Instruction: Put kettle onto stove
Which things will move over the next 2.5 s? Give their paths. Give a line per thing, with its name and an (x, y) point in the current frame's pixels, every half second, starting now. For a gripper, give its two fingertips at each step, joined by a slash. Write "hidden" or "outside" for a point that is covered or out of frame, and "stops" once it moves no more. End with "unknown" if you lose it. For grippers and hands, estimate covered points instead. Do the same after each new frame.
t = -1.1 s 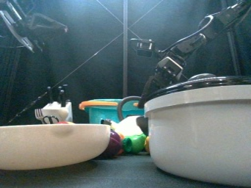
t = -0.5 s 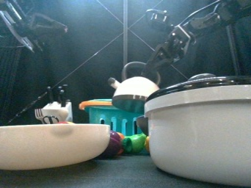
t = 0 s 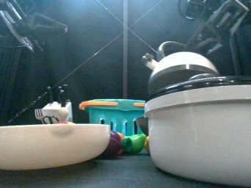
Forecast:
white toy kettle with gray handle: (183, 74) (195, 84) (206, 95) (218, 105) (219, 107) (221, 109)
right gripper: (183, 52)/(189, 53) (195, 59)/(202, 61) (207, 66)/(215, 68) (219, 73)/(228, 76) (211, 64)/(228, 63) (203, 55)/(228, 49)

